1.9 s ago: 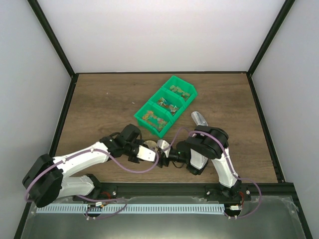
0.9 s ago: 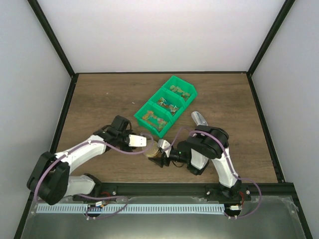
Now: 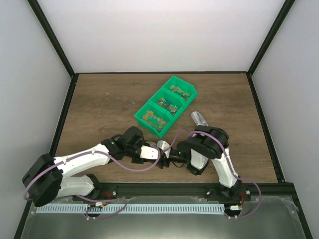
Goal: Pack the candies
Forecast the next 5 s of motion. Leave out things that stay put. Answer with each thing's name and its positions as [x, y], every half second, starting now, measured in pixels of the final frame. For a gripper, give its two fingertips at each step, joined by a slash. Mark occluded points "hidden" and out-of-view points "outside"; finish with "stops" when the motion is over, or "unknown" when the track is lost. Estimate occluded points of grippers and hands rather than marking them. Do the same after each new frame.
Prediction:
robot's left gripper: [153, 151]/[152, 158] [147, 153]/[146, 157] [137, 148]/[137, 154] [151, 150]/[151, 161] [151, 152]/[151, 158] [145, 150]/[145, 154] [138, 139]/[140, 158] [145, 140]/[151, 157] [148, 141]/[152, 157] [151, 141]/[147, 157] [147, 140]/[147, 158]

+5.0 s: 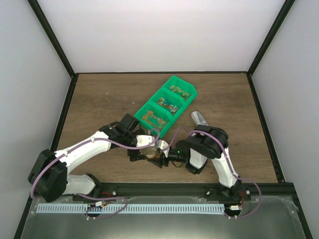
robot's left gripper: [147, 140]/[147, 159] [147, 140]/[153, 157] [147, 142]/[152, 157] [150, 142]/[148, 158] [152, 142]/[146, 157] [152, 139]/[145, 155] [137, 122]/[137, 140] [131, 112]/[137, 129] [128, 107]/[136, 124] [130, 98]/[140, 112] [122, 87]/[136, 95]
robot's right gripper: [148, 160]/[152, 146] [147, 160]/[151, 146] [147, 160]/[151, 146] [147, 160]/[151, 147] [148, 159]/[152, 146] [148, 159]/[152, 145] [151, 159]/[155, 145] [153, 161]/[157, 145] [158, 155]/[164, 139] [164, 143]/[172, 127] [182, 100]/[197, 90]

